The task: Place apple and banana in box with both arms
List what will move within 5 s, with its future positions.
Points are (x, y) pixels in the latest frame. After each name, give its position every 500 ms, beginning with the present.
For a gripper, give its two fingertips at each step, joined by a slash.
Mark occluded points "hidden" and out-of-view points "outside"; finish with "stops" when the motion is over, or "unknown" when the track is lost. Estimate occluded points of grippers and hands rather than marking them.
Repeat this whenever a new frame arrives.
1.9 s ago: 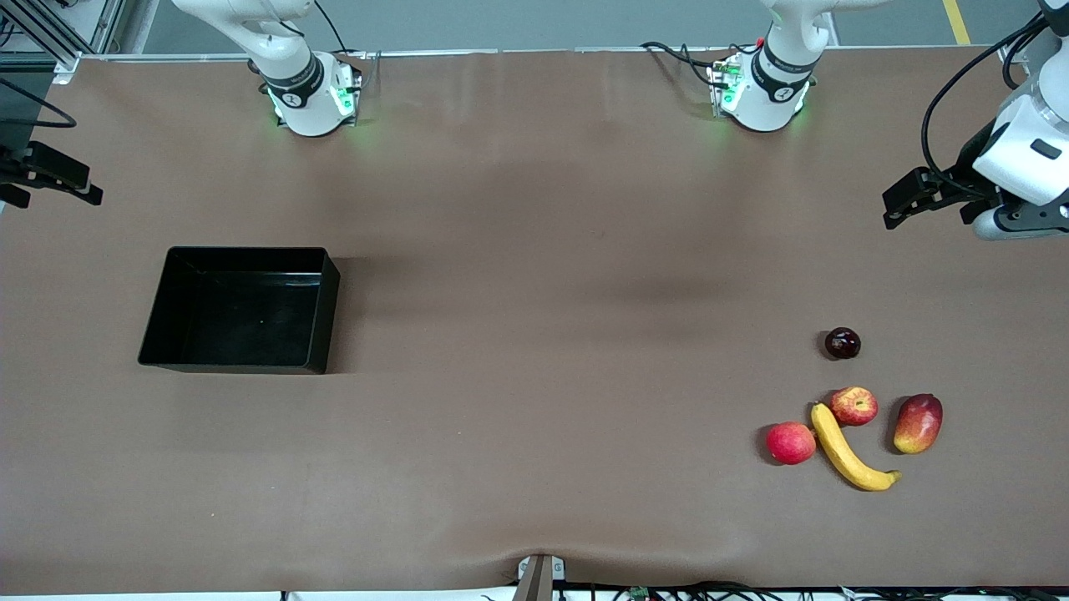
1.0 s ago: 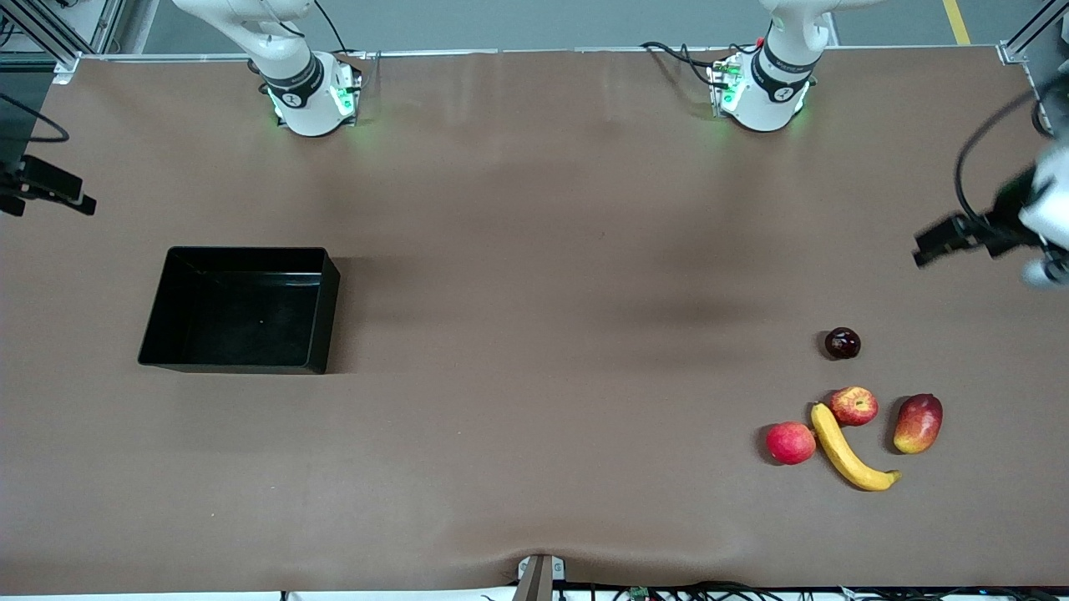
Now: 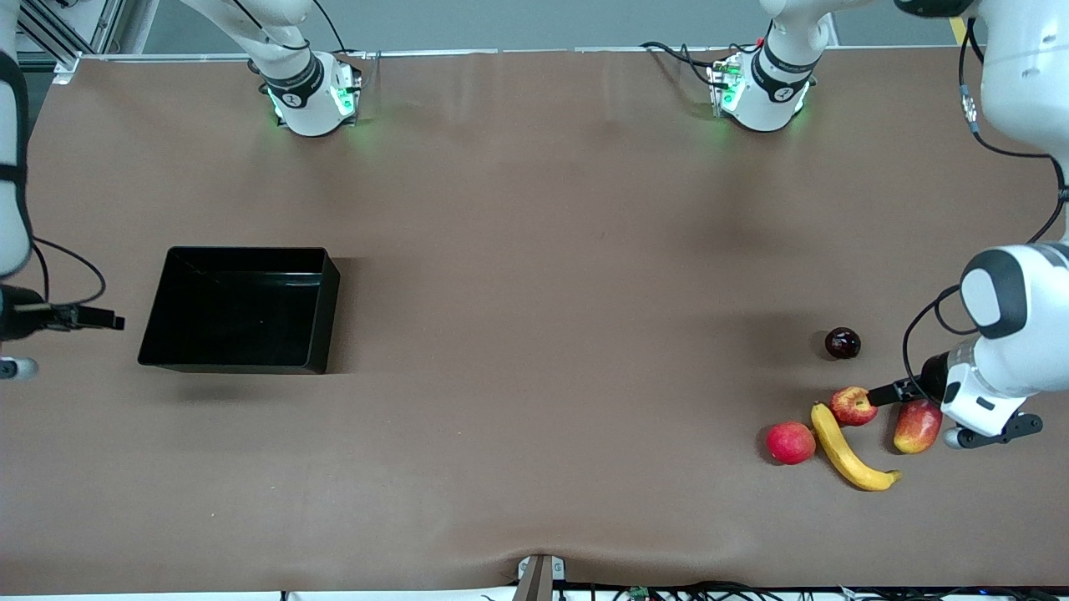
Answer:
black box: (239, 311) (239, 311) (239, 311) (237, 304) (341, 305) (471, 307) (572, 312) (583, 311) stops
red-yellow apple: (853, 406) (853, 406) (853, 406) (865, 407) (844, 391) (823, 371) (772, 351) (721, 333) (661, 328) (628, 312) (618, 293)
robot's left gripper: (871, 401)/(916, 389) (846, 413)/(887, 401) (837, 413)/(875, 402) (851, 416)/(881, 408) (849, 397)/(888, 393) (806, 375)/(848, 375) (760, 354)/(802, 351) (706, 339)/(746, 332) (642, 341)/(678, 333) (611, 322)/(643, 316) (600, 298)/(632, 294)
robot's right gripper: (70, 326)/(119, 325) (113, 338)/(156, 334) (154, 318)/(168, 317) (158, 312)/(160, 312) (227, 312)/(230, 312) (383, 313)/(385, 313) (489, 313)/(492, 313) (492, 317)/(512, 319) (387, 324)/(435, 336) (196, 289)/(256, 301) (56, 227)/(120, 234)

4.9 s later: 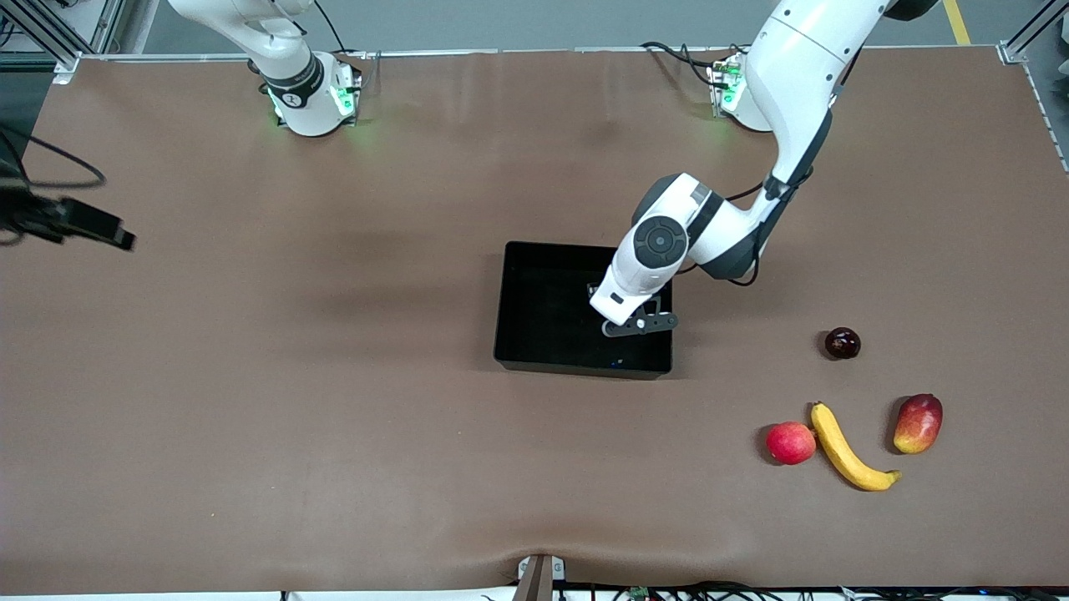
yellow banana: (848, 451) (848, 451) (848, 451) (848, 451) (848, 451) (848, 451) (848, 451) (848, 449) (851, 450) (845, 444) (826, 426)
robot's left gripper: (601, 300)/(632, 296) (599, 291)/(631, 288) (600, 297)/(646, 291) (692, 352)/(741, 340) (807, 406)/(846, 380) (850, 462)/(880, 433) (852, 477)/(877, 448) (843, 472)/(866, 445) (845, 467)/(854, 456) (845, 475)/(856, 465) (839, 459)/(853, 450)
robot's right gripper: (67, 236)/(130, 243) (23, 194)/(87, 197) outside/(71, 206) stops

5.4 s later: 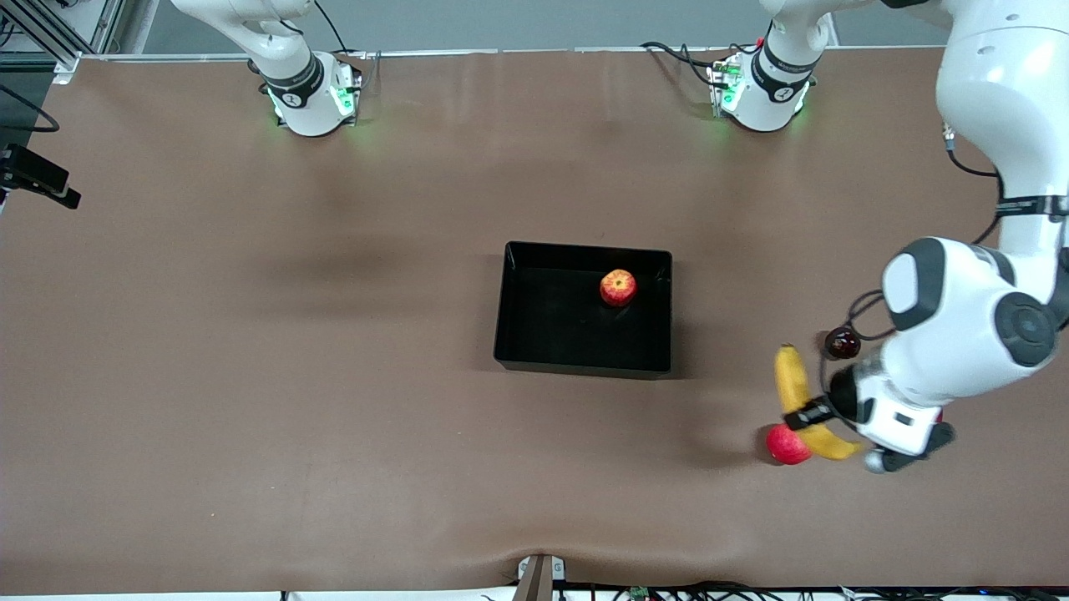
yellow banana: (808, 409) (685, 365) (599, 322) (579, 317) (568, 323) stops
robot's left gripper: (789, 424)/(805, 417) (665, 381)/(682, 374) (572, 328)/(590, 323) (555, 319)/(573, 316) (543, 326)/(560, 324) (537, 330)/(554, 328) (532, 333)/(562, 330) (569, 350)/(620, 338) (706, 354)/(764, 334) (817, 326)/(881, 310) (854, 283)/(924, 270)

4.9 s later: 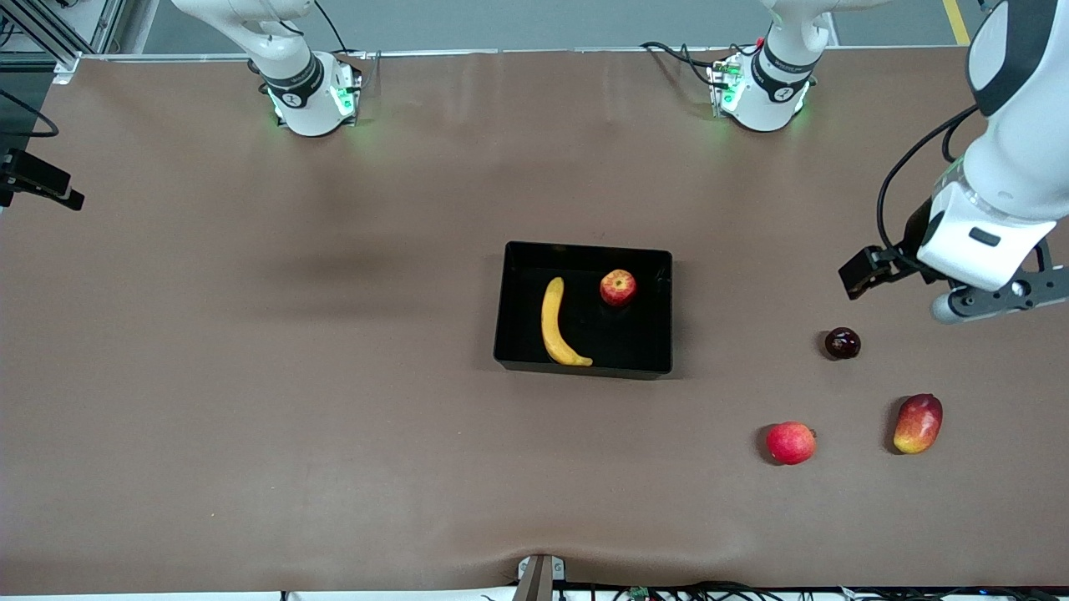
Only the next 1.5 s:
robot's left gripper: (851, 293)/(919, 278) (879, 257)/(952, 251) (891, 216)/(963, 213) (887, 212)/(958, 211)

